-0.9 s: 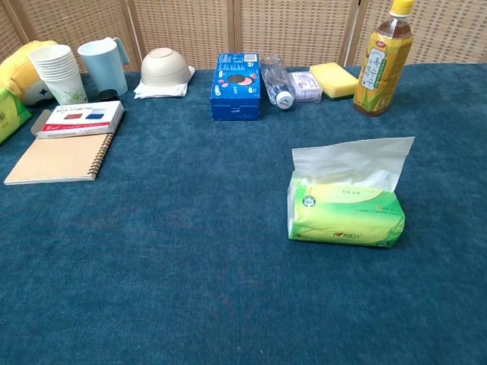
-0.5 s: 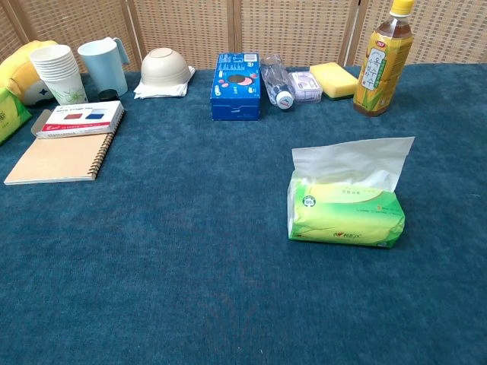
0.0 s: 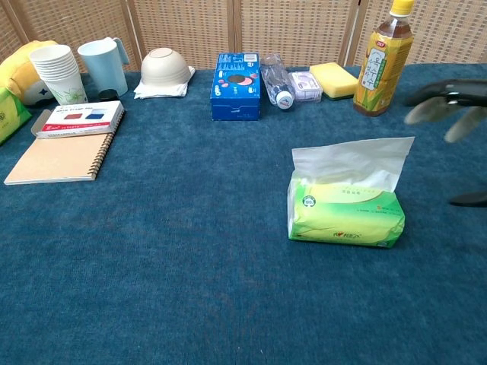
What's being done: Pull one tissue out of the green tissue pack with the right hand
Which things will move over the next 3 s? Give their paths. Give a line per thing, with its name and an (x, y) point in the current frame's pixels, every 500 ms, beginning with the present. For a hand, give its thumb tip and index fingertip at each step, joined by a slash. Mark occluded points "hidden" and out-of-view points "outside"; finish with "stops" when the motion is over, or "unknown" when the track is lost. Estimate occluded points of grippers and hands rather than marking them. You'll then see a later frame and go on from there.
white tissue: (348, 168) (347, 163) (353, 140) (369, 62) (409, 59) (356, 94) (327, 138)
right robot hand: (450, 202)/(406, 103) (389, 159)/(371, 122) (367, 107)/(360, 92) outside (438, 1)/(431, 0) (367, 58)/(361, 50) (342, 98)/(322, 38)

